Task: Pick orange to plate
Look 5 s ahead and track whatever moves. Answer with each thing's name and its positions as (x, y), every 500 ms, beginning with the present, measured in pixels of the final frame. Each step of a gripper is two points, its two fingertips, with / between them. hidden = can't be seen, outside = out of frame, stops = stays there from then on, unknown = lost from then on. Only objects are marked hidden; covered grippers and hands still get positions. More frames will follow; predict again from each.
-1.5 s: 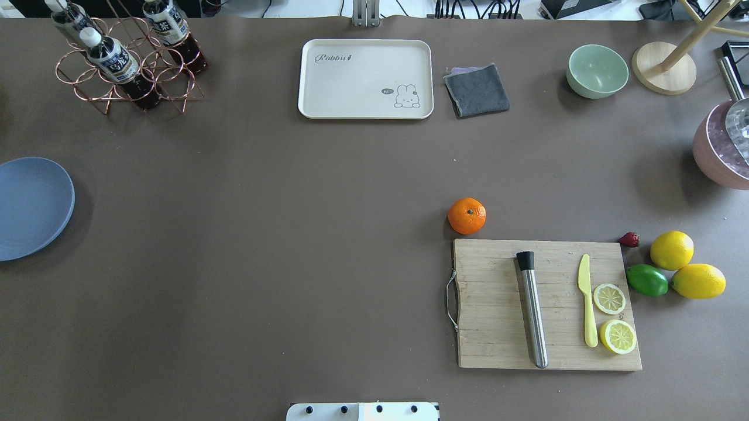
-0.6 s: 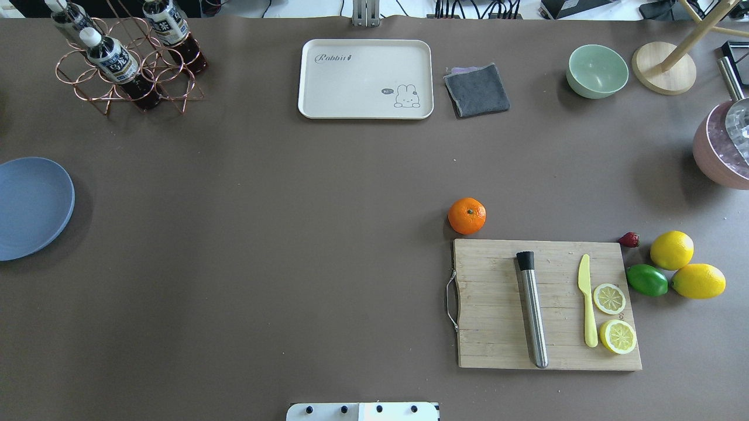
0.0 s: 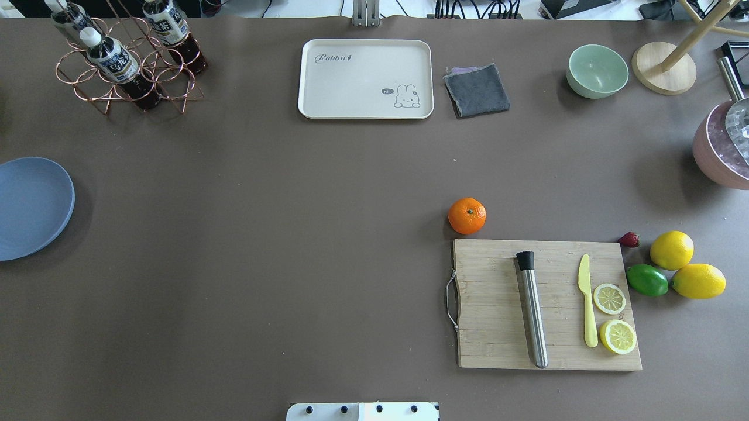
blue plate: (16, 209) (16, 209) (16, 209) (16, 209) (16, 209) (16, 209) (17, 210) (36, 204) (102, 187) (211, 188) (309, 225)
robot's left gripper: outside outside outside outside outside outside outside outside (42, 180)/(43, 179) (161, 191)/(162, 191) (265, 232)/(267, 232)
robot's right gripper: outside outside outside outside outside outside outside outside outside (677, 145)/(720, 138) (554, 157)/(600, 154)

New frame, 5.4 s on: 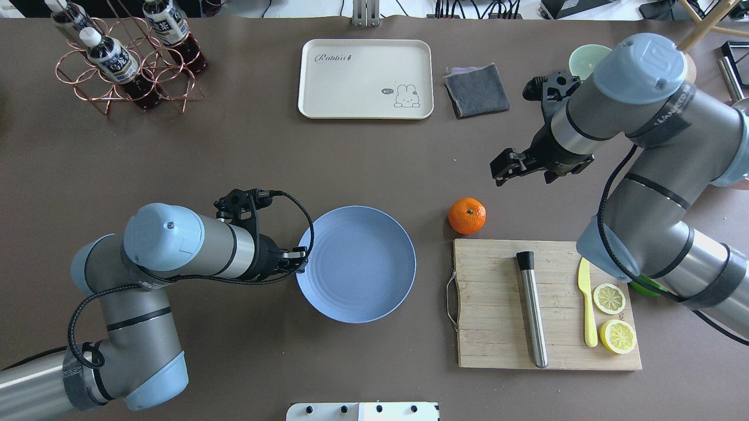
orange: (467, 215) (467, 215) (467, 215) (467, 215) (447, 215) (418, 216) (394, 241) (370, 265) (361, 276) (364, 275) (367, 275)
robot's left gripper: (301, 267)/(303, 267) (307, 274)/(309, 274) (308, 279)/(310, 279) (301, 280)/(317, 277) (289, 281)/(325, 275) (254, 249)/(290, 244) (206, 222)/(240, 221) (203, 220)/(237, 219) (204, 219)/(238, 218) (203, 219)/(237, 218) (158, 189)/(195, 191)
robot's right gripper: (499, 181)/(544, 178) (466, 203)/(509, 200) (453, 214)/(495, 212) (449, 218)/(489, 215) (443, 214)/(477, 212) (396, 218)/(433, 219) (346, 270)/(383, 272) (341, 275)/(378, 276) (345, 276)/(381, 277) (342, 275)/(388, 277) (389, 225)/(434, 230)

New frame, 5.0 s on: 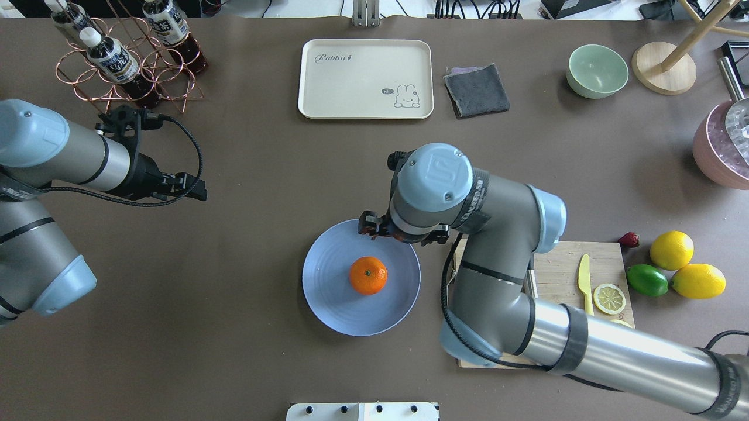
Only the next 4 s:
robot's left gripper: (167, 194)/(203, 195) (42, 133)/(79, 137) outside outside outside outside outside outside outside
robot's right gripper: (378, 234)/(423, 239) (553, 140)/(601, 138) outside outside outside outside outside outside outside

